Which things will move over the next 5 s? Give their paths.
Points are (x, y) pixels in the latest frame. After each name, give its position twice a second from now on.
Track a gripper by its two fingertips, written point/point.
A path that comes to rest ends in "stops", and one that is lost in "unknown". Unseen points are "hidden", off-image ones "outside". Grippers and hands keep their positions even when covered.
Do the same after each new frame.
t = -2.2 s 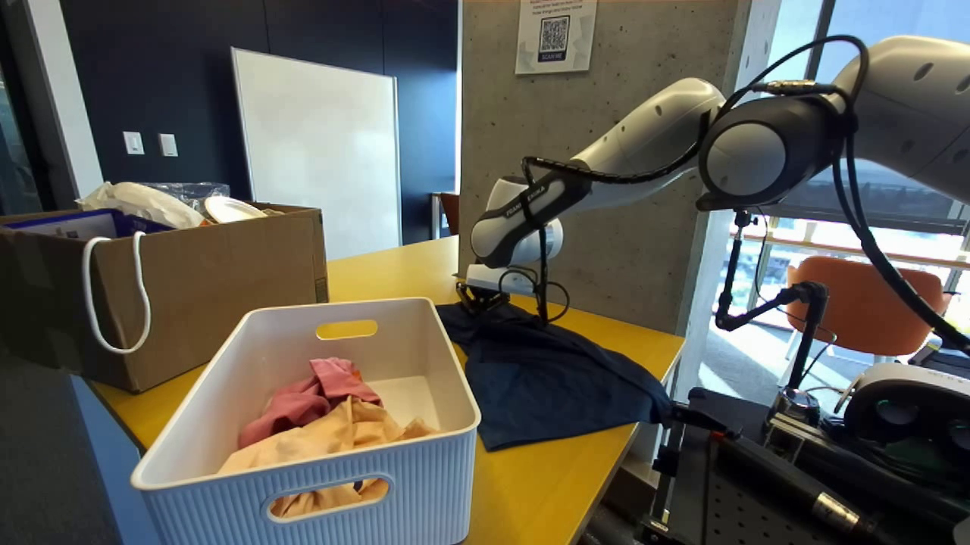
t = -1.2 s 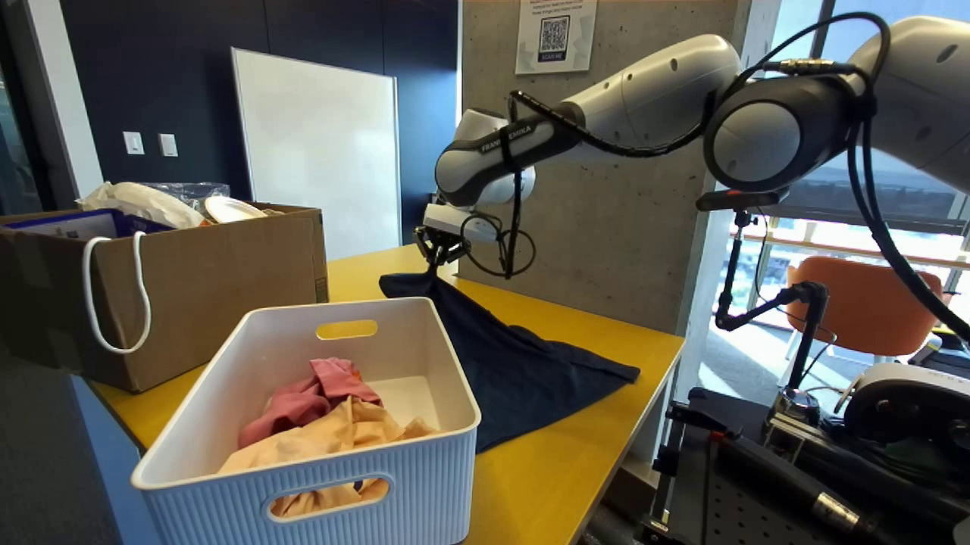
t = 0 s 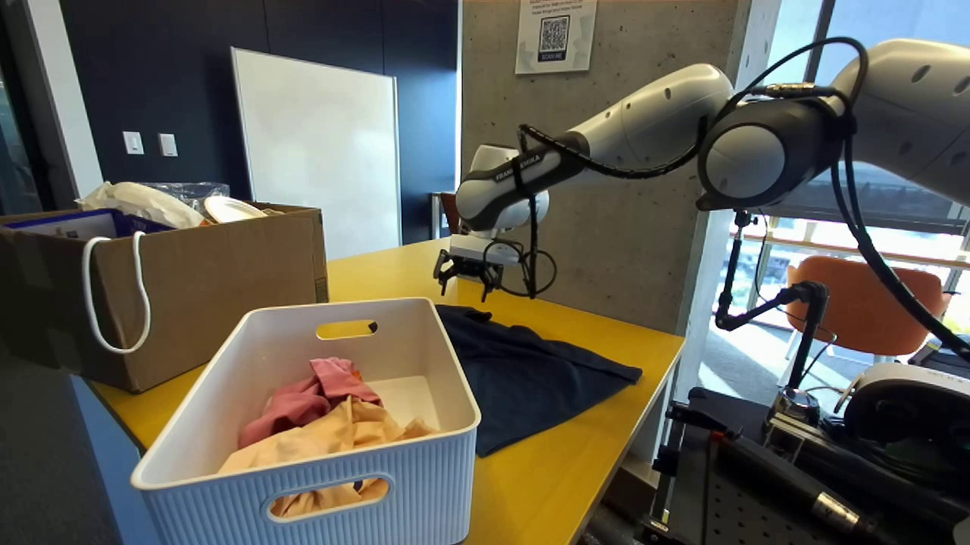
gripper: (482, 300)/(445, 294) (497, 310)/(461, 307) (525, 321)/(487, 322) (568, 340)/(530, 346) (587, 340)/(551, 350) (583, 331)/(548, 341) (571, 333)/(537, 343) (566, 337)/(533, 348) (564, 336)/(530, 346) (559, 339)/(539, 346) (552, 331)/(551, 331)

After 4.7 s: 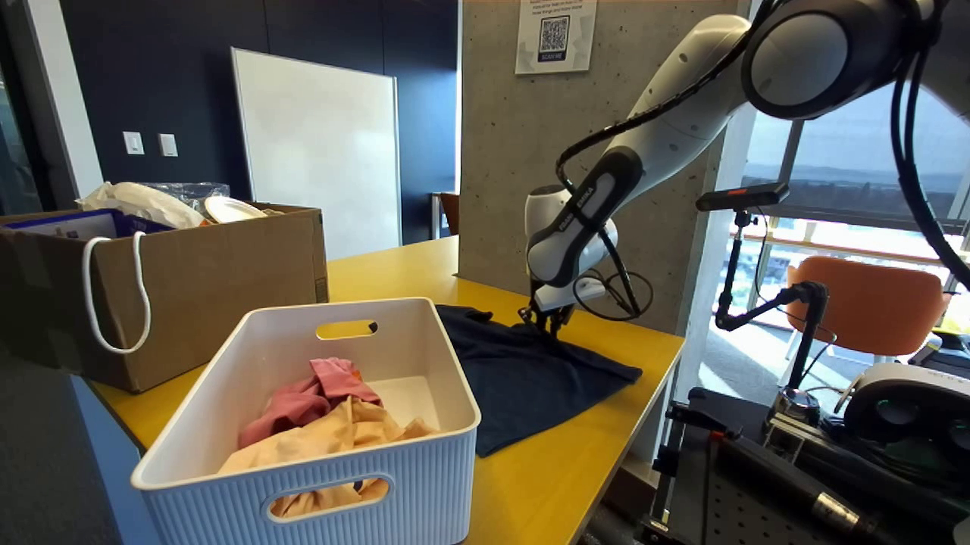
navy blue cloth: (496, 368) (504, 368) (512, 368) (516, 368) stops
gripper: (554, 338)/(543, 341) (556, 328)/(555, 328) (575, 330)/(574, 331) (598, 317)/(585, 323) (609, 308)/(578, 321) (621, 311)/(588, 326) (633, 317)/(601, 332) (637, 309)/(604, 325) (616, 303)/(582, 318) (618, 322)/(583, 339) (637, 338)/(603, 356)

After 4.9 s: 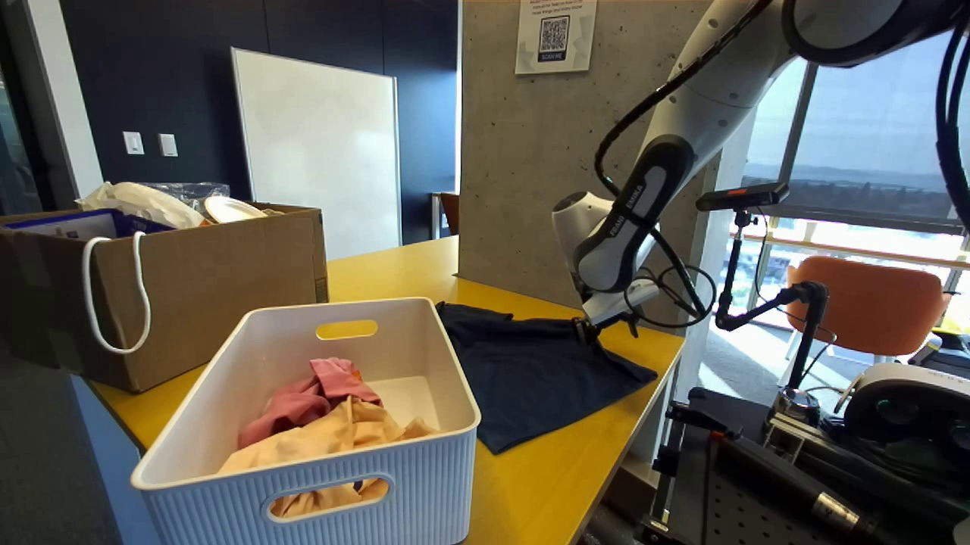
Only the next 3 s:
navy blue cloth: (520, 368) (521, 368) (527, 368) (532, 368) stops
gripper: (633, 335)/(599, 352) (646, 341)/(611, 360) (660, 343)/(625, 361) (674, 340)/(639, 358) (684, 331)/(648, 349) (699, 336)/(662, 354) (662, 290)/(623, 300)

